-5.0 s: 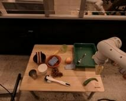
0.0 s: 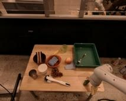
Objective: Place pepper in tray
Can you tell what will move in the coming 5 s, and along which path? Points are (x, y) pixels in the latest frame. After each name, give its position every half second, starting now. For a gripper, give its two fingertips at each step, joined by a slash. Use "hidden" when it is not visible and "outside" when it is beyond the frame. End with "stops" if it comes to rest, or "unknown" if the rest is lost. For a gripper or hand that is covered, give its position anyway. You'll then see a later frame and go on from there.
green pepper: (90, 81) (90, 81) (90, 81) (90, 82) (90, 80) (90, 77) (89, 75) (89, 72) (88, 70) (88, 67) (87, 65)
robot's right gripper: (92, 93)/(87, 79) (92, 88)/(87, 74) (94, 87)/(89, 74) (92, 83)/(90, 78) (92, 82)/(91, 80) (92, 81)/(92, 79) (93, 80)/(92, 77) (93, 76)/(92, 73) (92, 72)/(91, 70) (91, 69)/(90, 66) (90, 65)/(89, 63)

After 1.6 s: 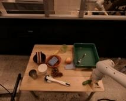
green pepper: (90, 82) (90, 79) (89, 77) (89, 74) (89, 72) (88, 69) (88, 67) (87, 65) (87, 64) (86, 63) (86, 62)
robot's right gripper: (92, 83)/(90, 79) (92, 82)/(91, 80) (93, 81)/(92, 79) (93, 79)/(92, 77) (92, 75)/(91, 73) (92, 71)/(91, 69) (91, 68)/(90, 66) (90, 65)/(89, 63) (88, 62)/(87, 60) (88, 61)/(87, 59) (87, 60)/(87, 58)

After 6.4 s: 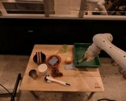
green pepper: (85, 59) (85, 60) (86, 61) (87, 58) (87, 57) (88, 57) (86, 58) (85, 59) (84, 60) stops
robot's right gripper: (87, 60)/(86, 58) (87, 61)/(86, 59) (88, 61)/(87, 59) (89, 59)/(88, 57) (89, 58)/(88, 56) (90, 61)/(88, 54) (91, 63)/(88, 52) (91, 63)/(88, 52) (91, 62)/(89, 51) (92, 63)/(88, 52) (92, 66)/(87, 54)

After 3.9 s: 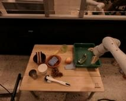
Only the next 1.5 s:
robot's right gripper: (91, 62)/(89, 51) (92, 63)/(88, 51) (92, 65)/(87, 54) (93, 67)/(86, 56)

